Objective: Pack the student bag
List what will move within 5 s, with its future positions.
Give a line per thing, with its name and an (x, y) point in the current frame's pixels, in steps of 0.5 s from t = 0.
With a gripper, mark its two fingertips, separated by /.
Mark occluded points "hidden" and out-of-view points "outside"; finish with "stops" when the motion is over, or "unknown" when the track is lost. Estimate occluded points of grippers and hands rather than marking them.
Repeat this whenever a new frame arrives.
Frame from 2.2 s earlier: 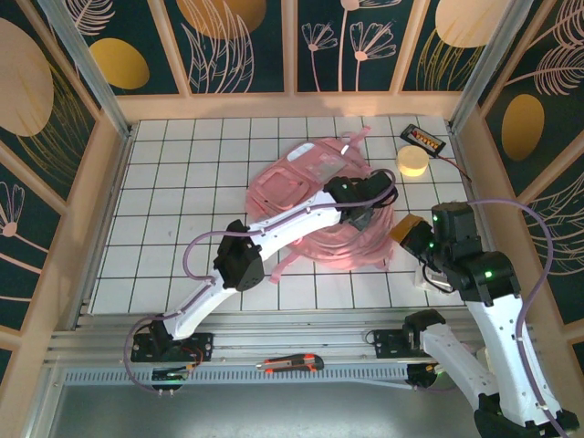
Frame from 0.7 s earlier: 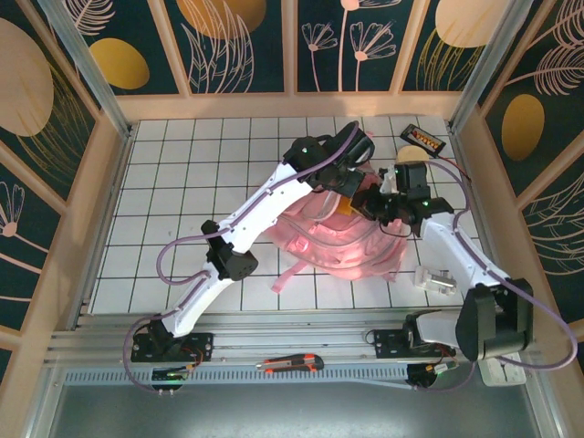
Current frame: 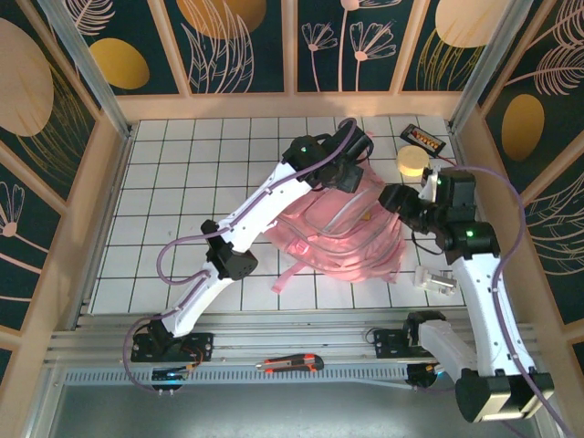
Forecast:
pink backpack: (335, 210) (330, 211) (328, 211) (328, 211) (329, 211) (334, 211) (345, 213) stops
robot's left gripper: (330, 171)/(350, 178) (286, 205)/(313, 213) (246, 234)/(265, 220) (269, 225)/(279, 212) (277, 229)/(285, 218) (288, 222)/(288, 222) (308, 228)/(308, 228) (308, 230)/(308, 230) stops
robot's right gripper: (381, 195)/(395, 206) (371, 220)/(380, 228) (339, 242)/(351, 249) (332, 239)/(345, 246) (324, 248)/(336, 254) (322, 236)/(348, 255) (327, 235)/(345, 248) (340, 237)/(353, 246) (328, 245)/(340, 252) (336, 246)/(347, 253) (344, 250)/(346, 252)

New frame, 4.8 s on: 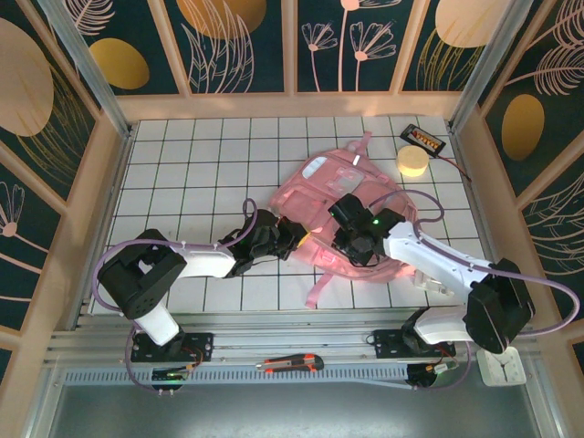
pink backpack: (346, 214) (343, 214) (330, 209) (319, 205) (315, 204) (309, 211) (304, 219) (295, 222) (296, 220) (293, 216) (293, 215)
robot's left gripper: (308, 233)/(308, 233) (304, 232)/(304, 232) (276, 217)/(276, 217) (271, 202)/(271, 202) (245, 216)/(260, 199) (269, 254)/(276, 240) (270, 247)/(270, 247) (251, 242)/(251, 242) (248, 241)/(248, 241) (242, 232)/(242, 232) (242, 232)/(242, 232)
robot's right gripper: (341, 246)/(348, 252) (346, 251)/(346, 251) (350, 250)/(350, 250) (361, 225)/(361, 225) (327, 232)/(327, 232) (294, 246)/(294, 246) (296, 250)/(296, 250) (347, 230)/(347, 230) (336, 207)/(345, 207) (329, 248)/(341, 232) (327, 252)/(335, 238)

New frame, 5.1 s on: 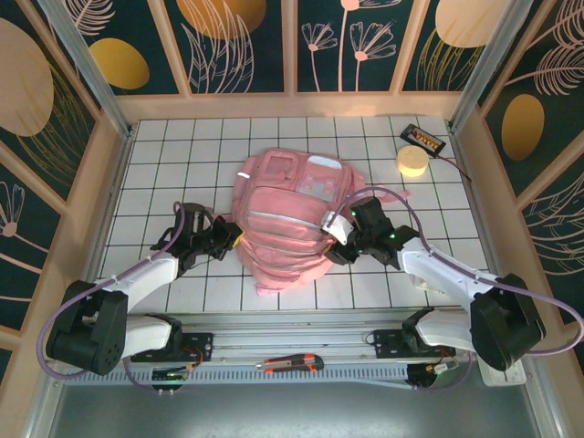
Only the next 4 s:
pink backpack: (293, 215) (293, 215) (289, 213) (280, 206) stops
robot's left gripper: (242, 232)/(242, 232) (242, 233)/(242, 233) (237, 229)/(237, 229) (237, 229)/(237, 229) (221, 229)/(236, 206) (172, 218)/(196, 199) (144, 229)/(175, 213) (143, 216)/(174, 203) (151, 205)/(183, 197)
robot's right gripper: (327, 251)/(334, 236) (325, 241)/(326, 239) (333, 232)/(333, 232) (329, 213)/(330, 213) (343, 190)/(367, 180) (398, 201)/(428, 205) (393, 206)/(421, 211) (389, 197)/(419, 199) (391, 195)/(421, 198)

